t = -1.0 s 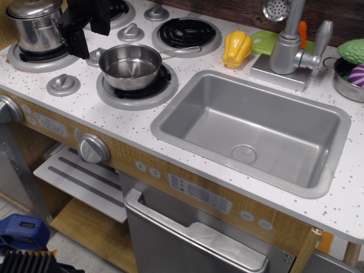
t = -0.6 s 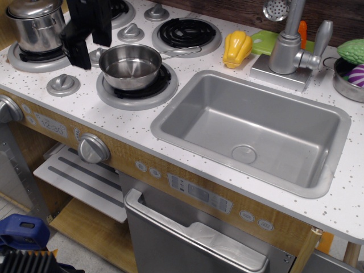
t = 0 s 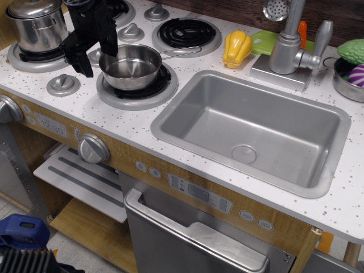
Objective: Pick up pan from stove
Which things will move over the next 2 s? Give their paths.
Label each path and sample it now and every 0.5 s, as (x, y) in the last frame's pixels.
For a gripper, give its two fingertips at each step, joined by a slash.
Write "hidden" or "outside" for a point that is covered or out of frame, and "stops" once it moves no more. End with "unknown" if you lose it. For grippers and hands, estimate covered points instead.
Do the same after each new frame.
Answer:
small steel pan: (131, 67) (130, 65) (127, 63) (129, 54) (134, 31)
black robot gripper: (90, 77)/(114, 56) (97, 81)/(114, 65) (104, 81)/(111, 72) (111, 72)/(117, 63) (118, 52)/(123, 41)

